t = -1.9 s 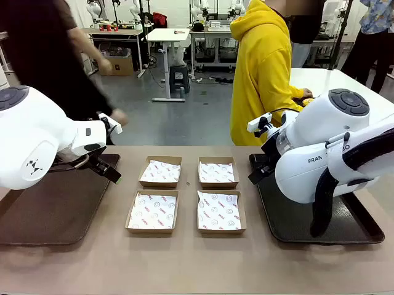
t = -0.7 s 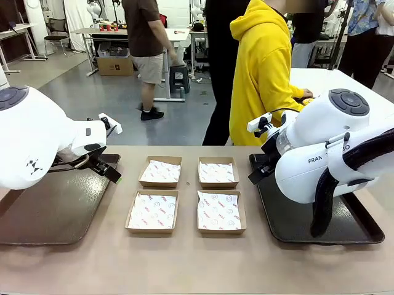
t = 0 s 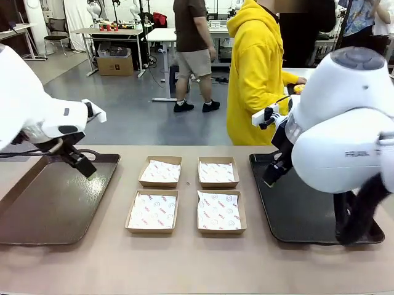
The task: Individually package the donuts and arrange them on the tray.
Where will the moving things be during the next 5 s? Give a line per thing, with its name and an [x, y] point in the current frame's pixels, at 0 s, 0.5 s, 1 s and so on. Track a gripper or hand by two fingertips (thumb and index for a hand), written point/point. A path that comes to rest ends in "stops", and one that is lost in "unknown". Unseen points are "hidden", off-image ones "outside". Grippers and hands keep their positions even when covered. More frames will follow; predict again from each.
red glazed donut: hidden [278, 96] [239, 98] [199, 98] [180, 99] [176, 101] [172, 104] [168, 107] [171, 105] [181, 103] [186, 102]
dark donut with white drizzle and sprinkles: hidden [292, 103] [250, 105] [201, 106] [178, 108] [175, 112] [171, 115] [167, 117] [171, 115] [182, 113] [187, 111]
yellow glazed donut: [301, 89] [290, 92] [258, 96] [220, 99] [203, 101] [201, 103] [199, 105] [196, 108] [198, 106] [207, 104] [211, 102]
chocolate donut with nut topping: hidden [303, 99] [270, 104] [224, 107] [204, 110] [203, 113] [202, 116] [198, 119] [200, 116] [210, 114] [214, 112]
small black serving tray: [299, 95] [292, 101] [258, 105] [212, 107] [191, 109] [189, 112] [186, 115] [183, 118] [185, 116] [196, 114] [201, 112]
hand on the left: outside [275, 102]/[271, 109] [226, 103]/[220, 108] [178, 102]/[173, 105] [155, 104]/[150, 106] [149, 107]/[144, 110] [143, 111]/[138, 114] [139, 114]/[133, 117] [143, 112]/[138, 115] [154, 110]/[149, 113] [160, 108]/[154, 111]
hand on the right: [300, 84]/[307, 83] [299, 87]/[307, 87] [276, 95]/[283, 97] [240, 103]/[247, 107] [225, 108]/[233, 111] [228, 110]/[235, 113] [229, 112]/[236, 114] [225, 114]/[233, 116] [227, 112]/[234, 113] [234, 110]/[241, 113] [238, 109]/[245, 112]
robot's left gripper: [92, 178]/[72, 161] [81, 176]/[61, 160] [82, 174]/[62, 162] [54, 136]/[46, 155] [10, 131]/[13, 163] outside outside stops
robot's right gripper: [292, 167]/[269, 184] [312, 171]/[287, 194] [305, 171]/[280, 189] [324, 139]/[308, 126] [358, 157]/[363, 134] [378, 204]/[386, 181] [386, 209]/[392, 185] stops

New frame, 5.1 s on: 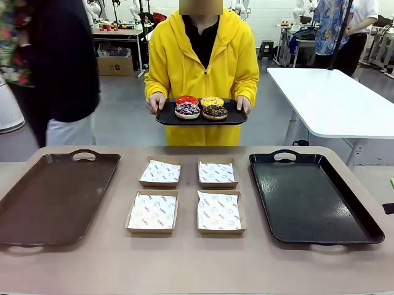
robot's right gripper: [386, 210]/[392, 186] [386, 210]/[392, 186] [358, 168]/[350, 145] [284, 161]/[257, 146] [267, 182]/[237, 176] [262, 196]/[232, 191] [263, 193]/[233, 187] [261, 203]/[230, 197] [251, 211]/[221, 206] [251, 210]/[221, 209] [243, 212]/[234, 212]

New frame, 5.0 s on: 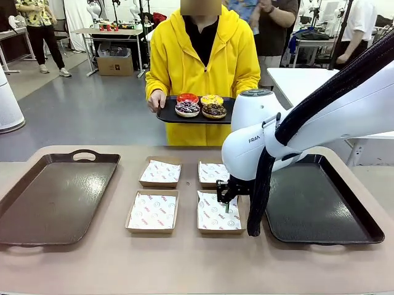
paper-lined cardboard box: [221, 212] [220, 212] [219, 211] [224, 198] [235, 166] [233, 131] stops
red glazed donut: [187, 100] [187, 100] [187, 100] [187, 100] [187, 100] [187, 101] [185, 101] [177, 81] [217, 105] [231, 123] [231, 124]
dark donut with white drizzle and sprinkles: [187, 109] [187, 109] [187, 109] [187, 109] [187, 110] [187, 111] [184, 112] [186, 112] [188, 115] [192, 116] [188, 114]
hand on the left: [163, 107]/[156, 109] [162, 107]/[156, 110] [162, 108]/[156, 110] [160, 106]/[155, 110] [163, 104]/[164, 107] [178, 102]/[190, 101] [175, 104]/[188, 103] [169, 85]/[179, 83] [203, 111]/[215, 108] [219, 135]/[230, 132] [150, 92]/[144, 100]
robot's right gripper: [243, 212]/[234, 212] [241, 214]/[238, 214] [240, 213]/[239, 213] [244, 202]/[243, 202] [264, 159]/[263, 159] [255, 127]/[255, 127] [253, 124]/[253, 124] stops

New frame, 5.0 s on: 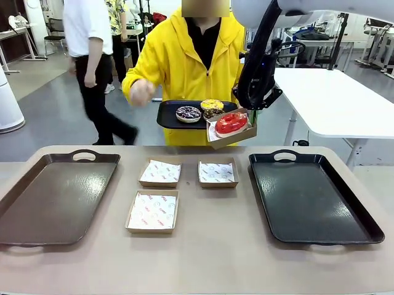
paper-lined cardboard box: [231, 128] [233, 127] [285, 121] [299, 148] [292, 154] [292, 154] [292, 154] [292, 155] [299, 172] [306, 190] [302, 200]
red glazed donut: [231, 124] [232, 124] [279, 121] [294, 148] [287, 154] [287, 154] [287, 154] [287, 155] [294, 172] [301, 191] [297, 201]
dark donut with white drizzle and sprinkles: [188, 114] [174, 114] [171, 113] [173, 112] [183, 110] [188, 110] stops
yellow glazed donut: [212, 105] [199, 105] [195, 104] [197, 104] [207, 103] [212, 102] stops
chocolate donut with nut topping: [215, 115] [201, 115] [198, 114] [201, 113] [210, 112] [215, 112] stops
small black serving tray: [201, 115] [187, 115] [184, 114] [187, 113] [197, 112] [202, 111] stops
hand on the left: [150, 92]/[144, 100] [147, 110]/[142, 114] [143, 111]/[139, 115] [146, 110]/[141, 113] [156, 107]/[151, 111] [161, 106]/[156, 110] stops
hand on the right: outside [225, 111]/[232, 112] [222, 112]/[229, 114] [224, 112]/[231, 114] [234, 112]/[241, 113] [239, 112]/[245, 113] stops
robot's left gripper: outside outside [30, 155]/[13, 181] [91, 172]/[61, 184] [113, 189]/[82, 190] [129, 203]/[98, 201] [139, 198]/[109, 198] [139, 200]/[109, 200] [142, 197]/[110, 196] [143, 205]/[111, 205] [146, 209]/[115, 208]
robot's right gripper: [253, 123]/[253, 123] [255, 121]/[254, 121] [313, 114]/[313, 114] [317, 147]/[317, 147] [310, 153]/[310, 153] [311, 153]/[310, 153] [311, 153]/[310, 153] [311, 153]/[310, 153] [321, 171]/[321, 171] [328, 187]/[328, 187] [323, 199]/[323, 199]

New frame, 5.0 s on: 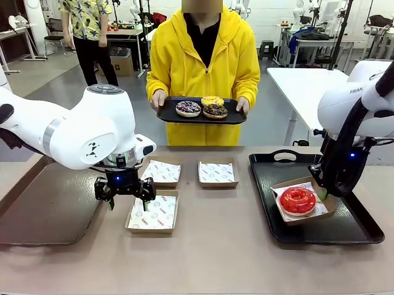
paper-lined cardboard box: [302, 200] [296, 205] [297, 209] stops
paper-lined cardboard box: [153, 211] [153, 211] [153, 211] [155, 211] [155, 208] [158, 174] [165, 139] [166, 133] stops
red glazed donut: [297, 201] [292, 205] [292, 208] stops
dark donut with white drizzle and sprinkles: [188, 109] [188, 109] [188, 109] [188, 109] [187, 108] [186, 107] [186, 107] [184, 109] [176, 117] [168, 125] [168, 132]
hand on the left: [161, 104]/[156, 108] [161, 104]/[156, 108] [161, 104]/[156, 108] [161, 104]/[156, 108] [160, 104]/[155, 108] [159, 102]/[154, 105] [160, 101]/[159, 104] [172, 109]/[186, 108] [165, 121]/[177, 120] [158, 132]/[169, 133] [161, 101]/[161, 107]
robot's left gripper: [146, 209]/[115, 208] [145, 212]/[122, 212] [142, 211]/[127, 211] [137, 211]/[132, 211] [134, 207]/[134, 207] [137, 167]/[136, 167] [142, 133]/[142, 133] [145, 130]/[144, 130] stops
robot's right gripper: [323, 199]/[323, 199] [318, 203]/[316, 203] [322, 202]/[308, 201] [330, 200]/[301, 198] [330, 196]/[300, 192] [360, 156]/[341, 136] [393, 155]/[390, 125] outside outside stops

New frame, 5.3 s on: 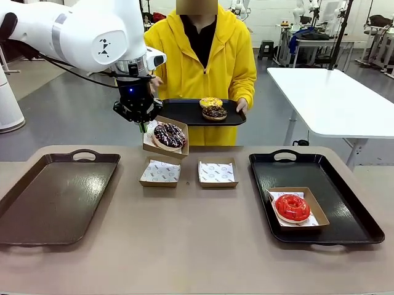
paper-lined cardboard box: [166, 136] [166, 136] [166, 136] [151, 143] [102, 166] [64, 184] [54, 191] [51, 195] [49, 200] [49, 206] [50, 211]
dark donut with white drizzle and sprinkles: [169, 136] [169, 136] [169, 136] [156, 143] [110, 166] [73, 185] [63, 191] [59, 195] [57, 200] [57, 206] [57, 211]
yellow glazed donut: [211, 103] [203, 103] [198, 104] [200, 103] [209, 103] [215, 103] stops
chocolate donut with nut topping: [214, 113] [206, 113] [201, 114] [204, 113] [212, 113] [217, 112] stops
small black serving tray: [201, 112] [192, 112] [188, 113] [190, 113] [199, 112] [204, 111] [204, 111] stops
hand on the left: [162, 83]/[156, 92] [154, 104]/[149, 109] outside [148, 107]/[144, 111] [157, 106]/[152, 110] [162, 105]/[158, 109] stops
hand on the right: [238, 111]/[244, 112] [229, 112]/[236, 114] [224, 112]/[232, 114] [227, 111]/[235, 113] [236, 112]/[243, 114] [241, 111]/[248, 113] [241, 111]/[248, 113] [240, 110]/[247, 112] [239, 110]/[247, 112] outside outside
robot's left gripper: [145, 131]/[145, 131] [145, 131]/[145, 131] [145, 131]/[144, 131] [136, 134]/[136, 134] [76, 162]/[76, 162] [31, 180]/[30, 180] [36, 180]/[35, 180] [34, 181]/[34, 181] [23, 198]/[22, 198] [28, 207]/[27, 207] [27, 205]/[27, 205]
robot's right gripper: outside outside outside outside [360, 140]/[344, 119] [311, 147]/[289, 131] [316, 145]/[295, 128] [313, 143]/[290, 128] [274, 138]/[246, 133] [256, 146]/[229, 146] [248, 152]/[222, 152]

